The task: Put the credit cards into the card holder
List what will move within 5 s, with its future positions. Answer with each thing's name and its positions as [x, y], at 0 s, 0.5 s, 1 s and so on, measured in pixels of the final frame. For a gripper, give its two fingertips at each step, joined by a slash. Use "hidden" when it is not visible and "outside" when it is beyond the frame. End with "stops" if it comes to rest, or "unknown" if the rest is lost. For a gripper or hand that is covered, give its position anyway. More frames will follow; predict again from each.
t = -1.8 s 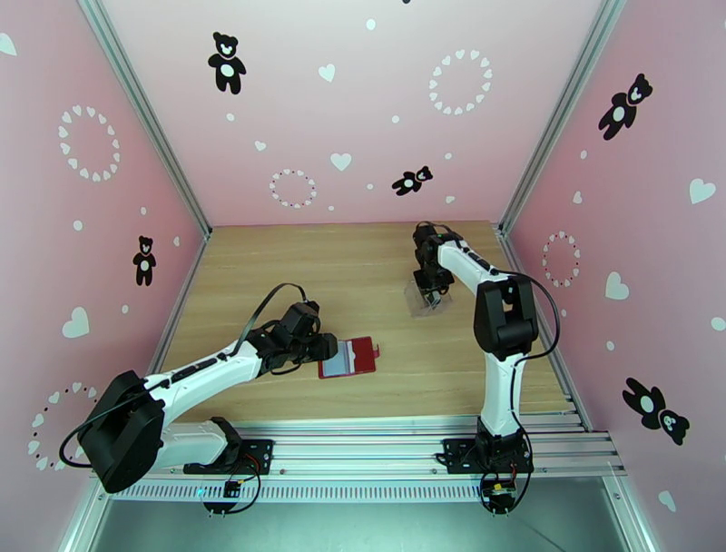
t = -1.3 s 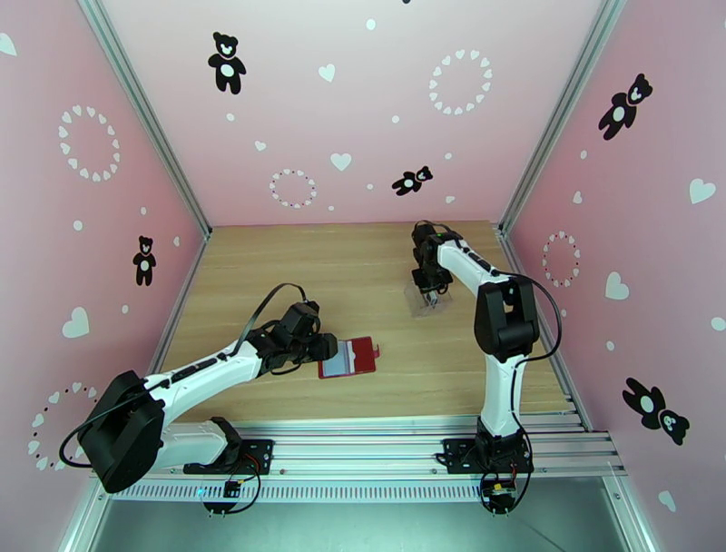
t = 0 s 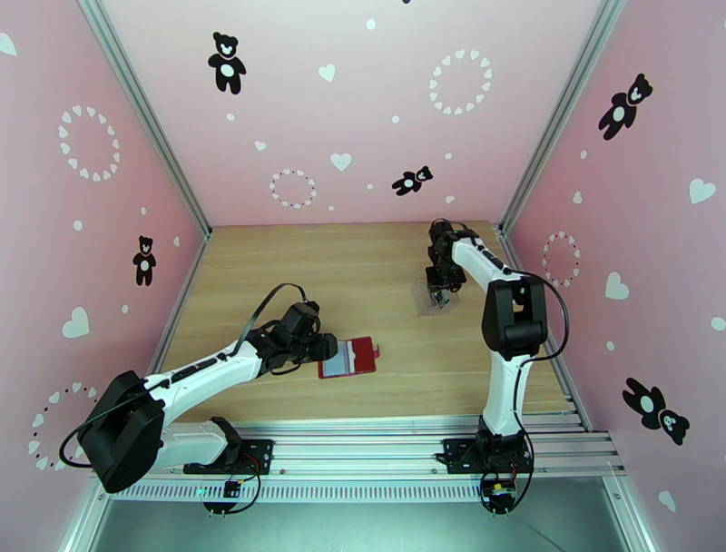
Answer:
black credit card: [434, 294] [435, 294] [435, 293] [439, 291] [443, 287] [444, 272] [405, 301] [367, 337] [354, 348] stops
right gripper: [432, 292]/[439, 291] [432, 292]/[439, 291] [432, 293]/[439, 292] [437, 290]/[442, 289] [442, 284]/[446, 284] [443, 272]/[447, 271] [407, 302]/[408, 298] [373, 338]/[371, 332] [361, 348]/[360, 342] stops

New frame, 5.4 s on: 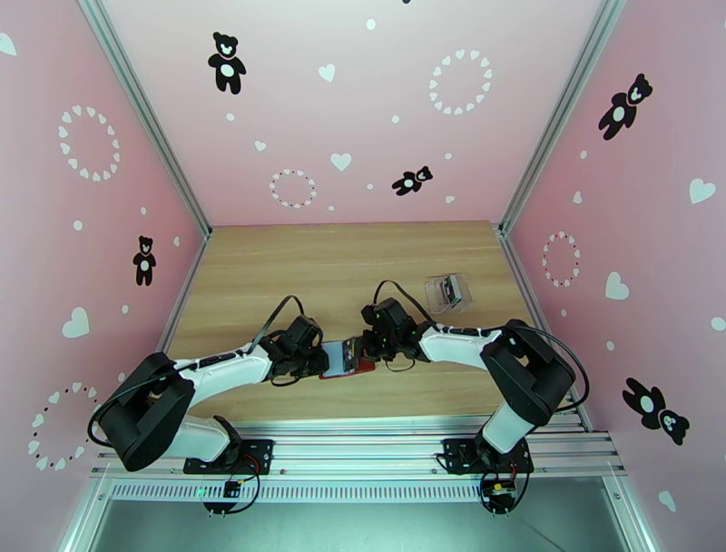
black credit card: [351, 354] [350, 355] [349, 355] [349, 356] [349, 357] [345, 357] [341, 357] [338, 357] stops
right gripper: [357, 352]/[356, 346] [357, 353]/[356, 347] [356, 353]/[355, 348] [356, 353]/[355, 347] [355, 353]/[354, 347] [349, 355]/[348, 348] [345, 355]/[344, 349] stops

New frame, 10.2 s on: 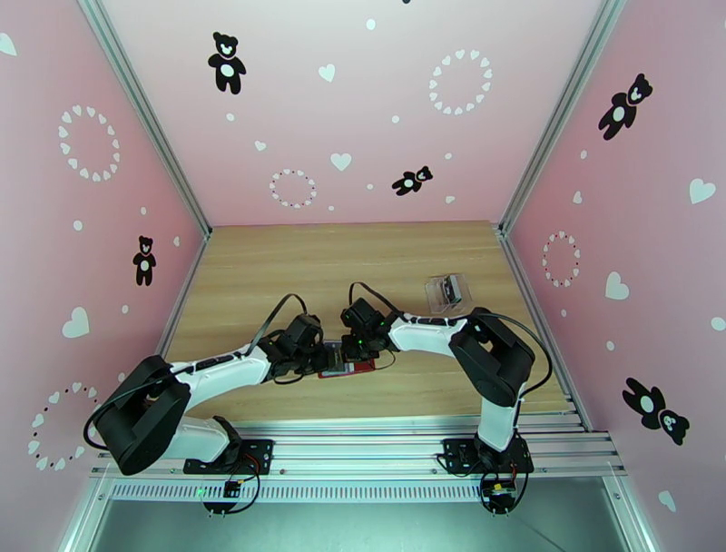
black credit card: [334, 357] [334, 356] [337, 354] [347, 354] [357, 355] stops
left gripper: [331, 365]/[331, 358] [332, 364]/[332, 357] [336, 359]/[336, 352] [346, 352]/[346, 345] [359, 352]/[359, 344] [324, 358]/[323, 343] [296, 361]/[294, 343] [287, 364]/[285, 346] stops
right gripper: [345, 358]/[344, 351] [345, 358]/[344, 351] [347, 359]/[346, 352] [360, 353]/[358, 346] [388, 340]/[387, 332] [415, 339]/[414, 326] [435, 329]/[434, 315] [442, 295]/[447, 291] stops

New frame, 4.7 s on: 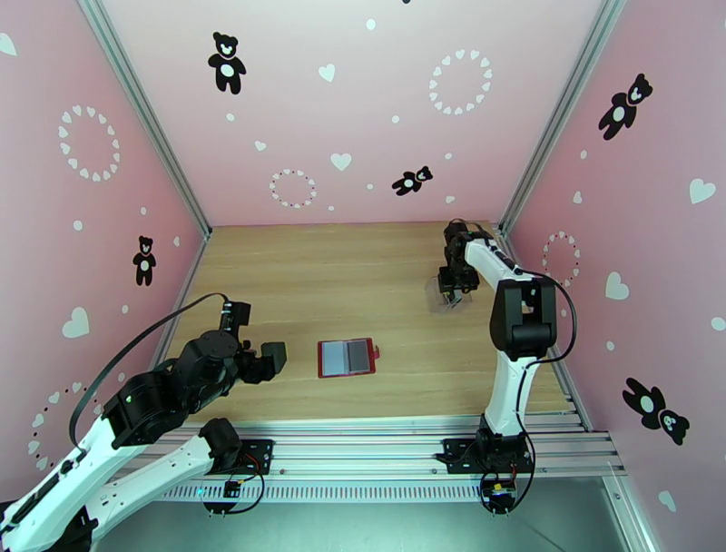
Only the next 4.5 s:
black credit card: [447, 291] [447, 291] [449, 291] [452, 291] [451, 291] [441, 292] [410, 310] [358, 348] [352, 350] [352, 352]
left gripper: [282, 366]/[280, 348] [284, 366]/[281, 348] [284, 366]/[281, 348] [284, 366]/[281, 348] [285, 366]/[283, 348] [290, 366]/[288, 348] [306, 369]/[304, 353] [331, 372]/[330, 359] stops
right gripper: [442, 292]/[451, 292] [445, 290]/[451, 290] [448, 288]/[454, 288] [451, 285]/[457, 285] [451, 285]/[455, 284] [443, 289]/[444, 285] [415, 311]/[414, 305] [365, 349]/[364, 343] [358, 350]/[357, 345] [359, 352]/[357, 346]

